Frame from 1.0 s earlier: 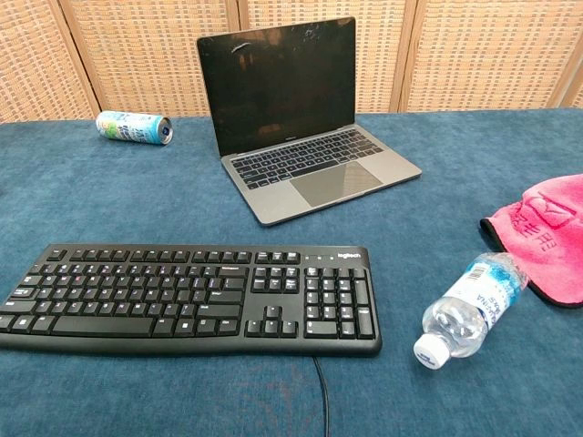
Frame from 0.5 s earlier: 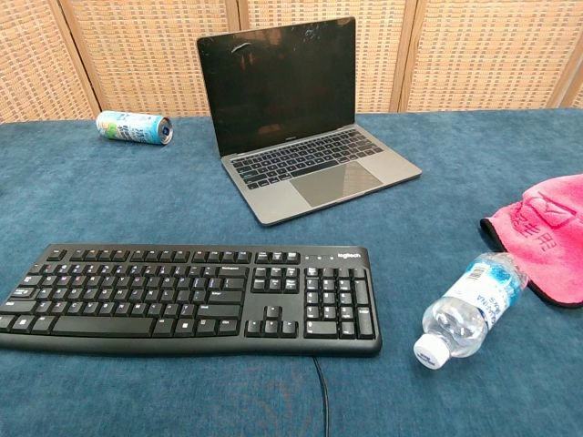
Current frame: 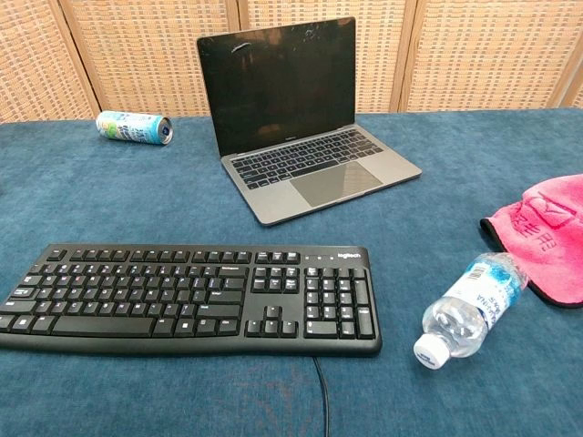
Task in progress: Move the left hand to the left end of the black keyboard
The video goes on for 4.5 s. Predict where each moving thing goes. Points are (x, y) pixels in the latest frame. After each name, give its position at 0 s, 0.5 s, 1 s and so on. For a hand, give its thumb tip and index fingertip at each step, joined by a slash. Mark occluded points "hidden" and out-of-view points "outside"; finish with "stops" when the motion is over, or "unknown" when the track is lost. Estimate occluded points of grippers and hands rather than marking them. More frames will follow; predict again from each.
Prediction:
left robot hand: outside outside outside outside outside (0, 305)/(14, 283) (0, 306)/(19, 285) (0, 311)/(26, 290) (0, 296)/(33, 275) outside

